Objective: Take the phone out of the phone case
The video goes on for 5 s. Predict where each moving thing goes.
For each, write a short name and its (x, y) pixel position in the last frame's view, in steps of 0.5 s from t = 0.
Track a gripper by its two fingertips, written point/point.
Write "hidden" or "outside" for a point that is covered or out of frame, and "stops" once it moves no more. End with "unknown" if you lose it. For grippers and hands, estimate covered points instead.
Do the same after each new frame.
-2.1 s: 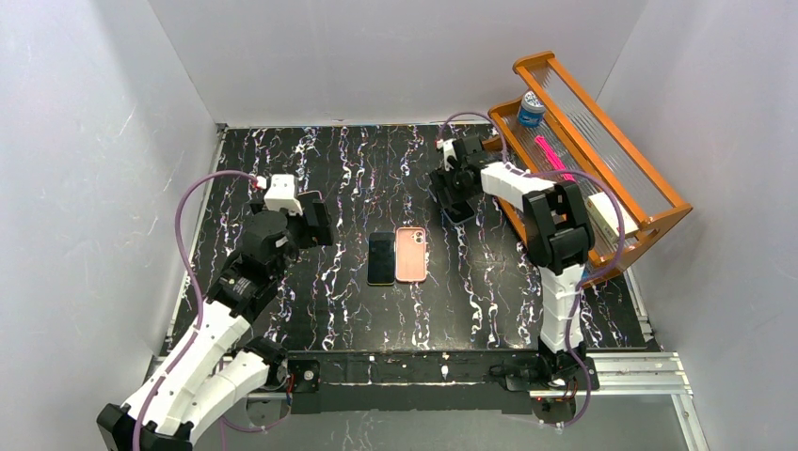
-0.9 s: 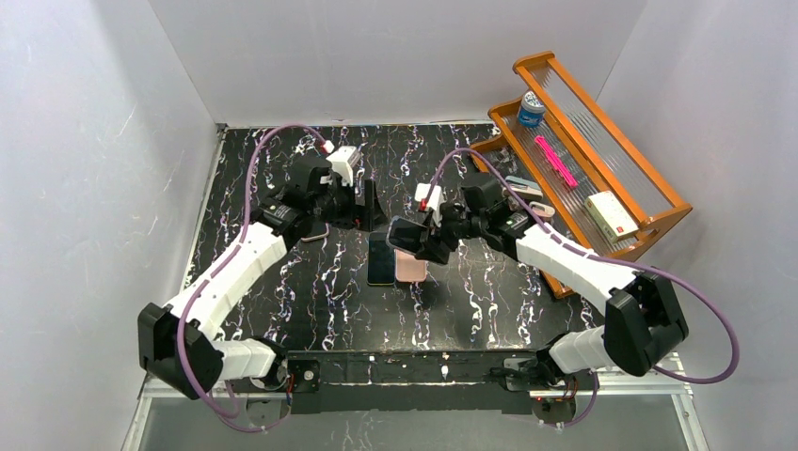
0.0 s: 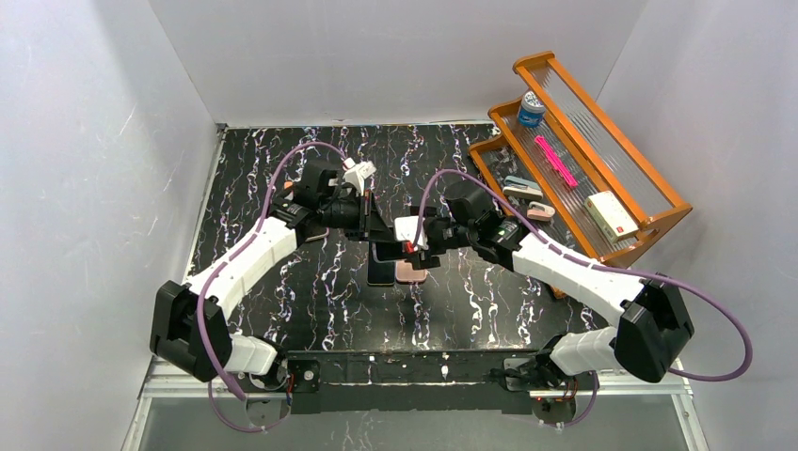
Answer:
dark blue phone: (397, 245) (387, 230) (376, 210) (378, 196) (390, 195) (403, 195) (399, 204) (396, 210) (393, 217) (372, 206) (357, 198)
clear phone case with white ring: (397, 245) (387, 230) (376, 210) (378, 196) (390, 195) (403, 195) (399, 204) (396, 210) (393, 217) (372, 206) (357, 198)
robot's left gripper: (394, 240)/(395, 240) (379, 230)/(382, 230) (363, 217)/(365, 216) (365, 202)/(365, 200) (372, 202)/(372, 201) (366, 204)/(377, 201) (387, 199)/(401, 204) (399, 196)/(402, 198) (396, 199)/(397, 200) (355, 187)/(356, 186) (348, 184)/(348, 183)
robot's right gripper: (403, 258)/(400, 227) (401, 238)/(411, 200) (396, 218)/(419, 202) (387, 212)/(399, 213) (385, 198)/(386, 198) (409, 193)/(409, 193) (401, 209)/(401, 209) (399, 218)/(399, 217) (397, 216)/(396, 213) (387, 236)/(389, 231) (370, 239)/(370, 235)

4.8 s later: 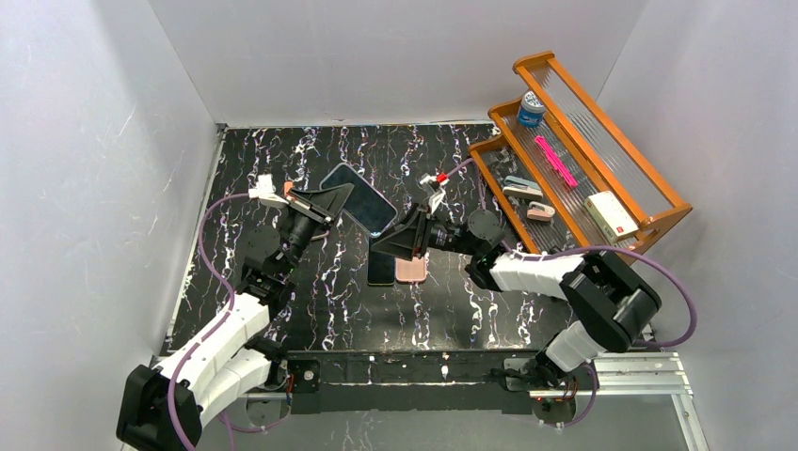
dark blue phone: (359, 199) (353, 196) (348, 192) (352, 192) (364, 197) (371, 208) (374, 218) stops
clear phone case with white ring: (359, 199) (353, 196) (348, 192) (352, 192) (364, 197) (371, 208) (374, 218) stops
robot's left gripper: (350, 184)/(351, 183) (345, 183)/(345, 182) (342, 180)/(341, 179) (341, 178)/(341, 177) (362, 184)/(363, 183) (375, 193)/(376, 194) (379, 203)/(380, 204) (380, 204)/(381, 206) (380, 203)/(381, 204) (378, 200)/(379, 201) (376, 197)/(377, 197)
robot's right gripper: (372, 245)/(372, 240) (368, 233)/(367, 231) (364, 229)/(364, 229) (364, 227)/(364, 227) (381, 240)/(384, 228) (391, 263)/(392, 242) (390, 260)/(387, 244) (388, 256)/(386, 248) (386, 256)/(384, 249) (381, 255)/(379, 248) (380, 242)/(380, 236)

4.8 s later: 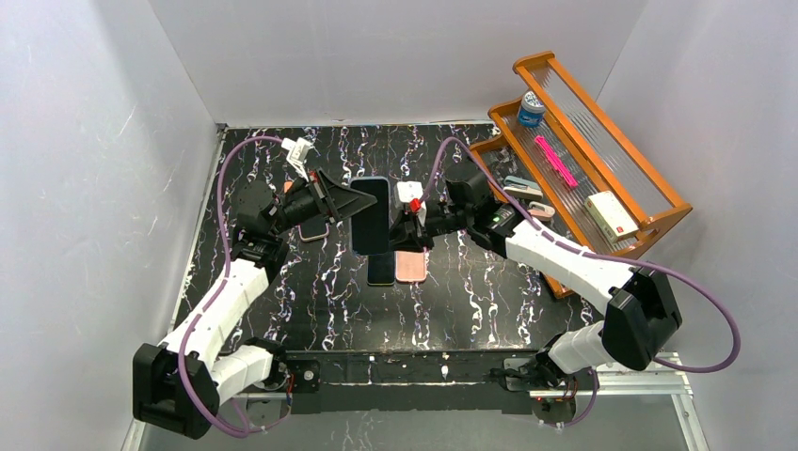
dark blue phone: (370, 216) (370, 214) (370, 215) (368, 212) (367, 211) (370, 212) (375, 212) (378, 204) stops
clear phone case with white ring: (370, 216) (370, 214) (370, 215) (368, 212) (367, 211) (370, 212) (375, 212) (378, 204) stops
robot's left gripper: (377, 198)/(377, 199) (375, 197)/(376, 198) (371, 197)/(372, 197) (367, 193)/(369, 192) (368, 190)/(369, 190) (375, 194)/(376, 194) (375, 193)/(376, 193) (375, 201)/(382, 203) (357, 201)/(368, 205) (352, 204)/(363, 208) (355, 206)/(365, 211)
robot's right gripper: (382, 248)/(381, 241) (379, 239)/(379, 235) (393, 241)/(403, 222) (389, 241)/(395, 230) (384, 239)/(387, 234) (377, 236)/(377, 233) (378, 230)/(378, 230) (381, 223)/(381, 223) stops

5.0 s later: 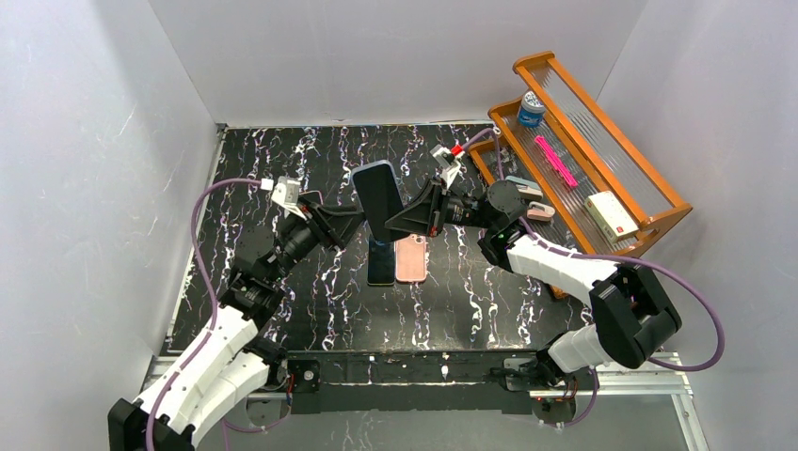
clear phone case with white ring: (379, 201) (377, 197) (349, 175) (322, 181) (322, 185) (324, 186) (328, 187) (340, 190) (362, 195) (372, 196) (391, 186)
robot's left gripper: (356, 207)/(366, 211) (374, 206)/(375, 206) (344, 182)/(346, 182) (314, 193)/(317, 192) (315, 194)/(317, 194) (317, 195)/(320, 195) (320, 196)/(322, 196) (333, 199)/(335, 199) (355, 204)/(358, 204) (358, 208)/(363, 208) (320, 207)/(355, 207)
robot's right gripper: (384, 222)/(384, 222) (385, 223)/(385, 223) (385, 226)/(385, 226) (384, 218)/(384, 218) (377, 214)/(378, 214) (375, 214)/(380, 217) (381, 215)/(391, 219) (380, 211)/(396, 213) (375, 209)/(385, 204) (381, 210)/(381, 210) (410, 194)/(410, 194)

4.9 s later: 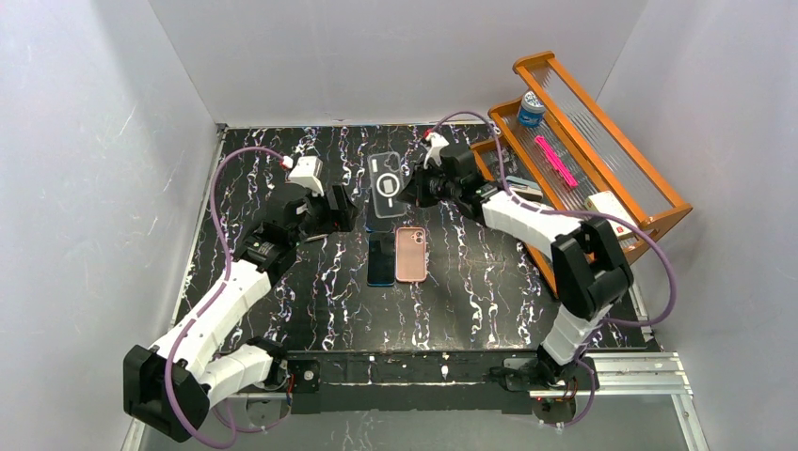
clear phone case with white ring: (388, 184) (400, 192) (408, 198) stops
black phone in pale cream-pink case: (311, 216) (311, 216) (311, 216) (311, 216) (311, 216) (311, 216) (311, 216) (314, 214) (316, 220) (330, 217) (350, 220)
robot's left gripper: (327, 208)/(357, 208) (310, 209)/(347, 207) (309, 209)/(347, 207) (311, 210)/(347, 208) (304, 212)/(341, 209) (295, 218)/(332, 213) (292, 226)/(325, 217) (300, 223)/(327, 216) (305, 228)/(330, 225) (314, 218)/(341, 223) (333, 220)/(357, 233)
robot's right gripper: (400, 197)/(400, 197) (423, 203)/(423, 204) (416, 209)/(416, 209) (413, 211)/(424, 214) (423, 216)/(447, 219) (444, 215)/(467, 209) (454, 216)/(479, 205) (454, 217)/(478, 206) (452, 220)/(476, 211) (440, 224)/(461, 218) (425, 221)/(439, 219)

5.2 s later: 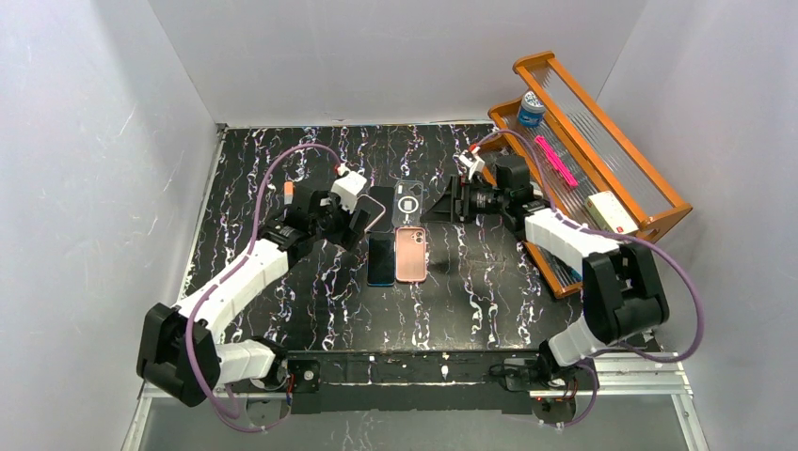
black phone in pale cream-pink case: (357, 221) (372, 230) (378, 235) (378, 236) (388, 215) (384, 204) (380, 199) (372, 196) (377, 197) (388, 204) (390, 209)
robot's left gripper: (339, 217)/(362, 233) (357, 225)/(377, 244) (363, 227)/(381, 248) (348, 212)/(379, 231) (347, 212)/(375, 204) (366, 219)/(381, 204) (382, 203)/(384, 201) (376, 205)/(378, 204) (383, 204)/(384, 203) (394, 214)/(395, 214) (385, 201)/(390, 200)
robot's right gripper: (421, 217)/(433, 219) (394, 216)/(403, 224) (388, 222)/(388, 223) (389, 225)/(390, 225) (406, 208)/(406, 208) (399, 202)/(399, 203) (398, 198)/(398, 199) (403, 207)/(405, 212) (416, 217)/(421, 215) (412, 223)/(412, 220) (407, 226)/(407, 226)

